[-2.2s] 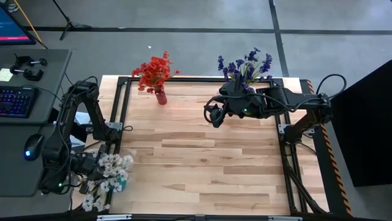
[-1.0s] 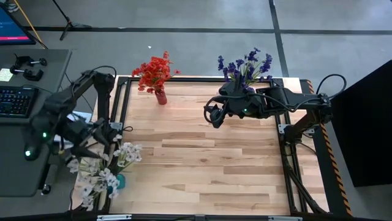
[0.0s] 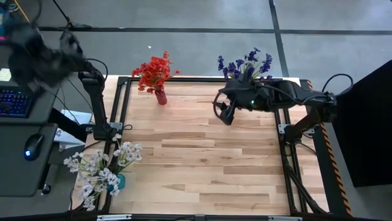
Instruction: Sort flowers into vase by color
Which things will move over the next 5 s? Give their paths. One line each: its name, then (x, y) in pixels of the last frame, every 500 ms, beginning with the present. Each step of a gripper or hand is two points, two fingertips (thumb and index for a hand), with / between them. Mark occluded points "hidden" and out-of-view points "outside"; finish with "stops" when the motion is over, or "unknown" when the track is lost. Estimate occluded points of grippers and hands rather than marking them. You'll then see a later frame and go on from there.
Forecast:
robot's left gripper: (90, 64)/(80, 75) (39, 43)/(24, 60) outside (97, 141)/(112, 161) (209, 132)/(203, 147) (214, 153)/(211, 161) (180, 125)/(179, 130) (161, 130)/(160, 135) (159, 145)/(159, 150) (160, 152)/(159, 160) (152, 156)/(151, 163)
robot's right gripper: (213, 103)/(219, 92) (211, 99)/(214, 87) (205, 82)/(210, 73) (206, 89)/(211, 79) (224, 97)/(226, 86) (257, 94)/(260, 84) (239, 108)/(243, 99) (202, 137)/(204, 131) (206, 140)/(208, 133) (207, 143)/(207, 135) (198, 151)/(198, 143)

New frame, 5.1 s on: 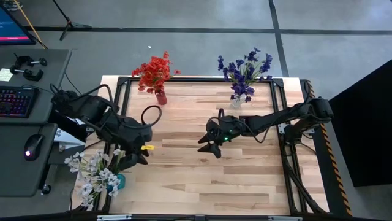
white flower stem: (121, 160) (122, 160) (125, 159) (125, 158) (125, 158) (124, 158) (121, 157) (114, 159) (105, 163) (109, 166) (111, 167)
robot's left gripper: (149, 156)/(147, 163) (154, 170)/(151, 177) (161, 171)/(160, 172) (156, 193)/(156, 194) (149, 175)/(146, 181) (132, 172)/(132, 182) (126, 169)/(126, 179) (122, 169)/(122, 179) (110, 172)/(110, 182) (118, 177)/(116, 186) (148, 180)/(145, 186)
robot's right gripper: (198, 151)/(198, 144) (196, 150)/(197, 142) (197, 149)/(197, 141) (200, 149)/(200, 140) (198, 142)/(200, 133) (197, 138)/(199, 130) stops

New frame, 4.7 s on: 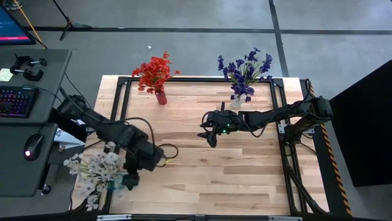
robot's left gripper: (130, 180)/(129, 189) (167, 166)/(163, 170) (163, 96)/(159, 105) (152, 104)/(152, 104) (158, 114)/(158, 114) (158, 123)/(158, 123) (156, 136)/(156, 136) (154, 135)/(154, 135) (137, 132)/(137, 132) (129, 149)/(129, 149) (147, 142)/(147, 142)
robot's right gripper: (197, 135)/(200, 127) (197, 137)/(199, 129) (199, 126)/(200, 120) (219, 117)/(220, 115) (229, 135)/(229, 135) (240, 145)/(240, 145) (241, 138)/(241, 138) (242, 143)/(242, 143) stops

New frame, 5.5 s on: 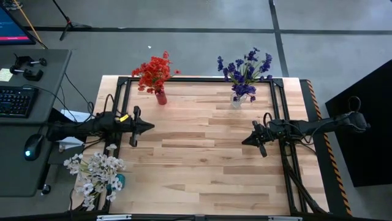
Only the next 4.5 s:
human hand: outside outside outside outside outside outside outside (9, 168)/(20, 158) (20, 148)/(32, 134) (20, 147)/(31, 134)
robot's right gripper: (242, 143)/(242, 143) (242, 143)/(242, 143) (242, 143)/(242, 143) (246, 124)/(246, 124) stops

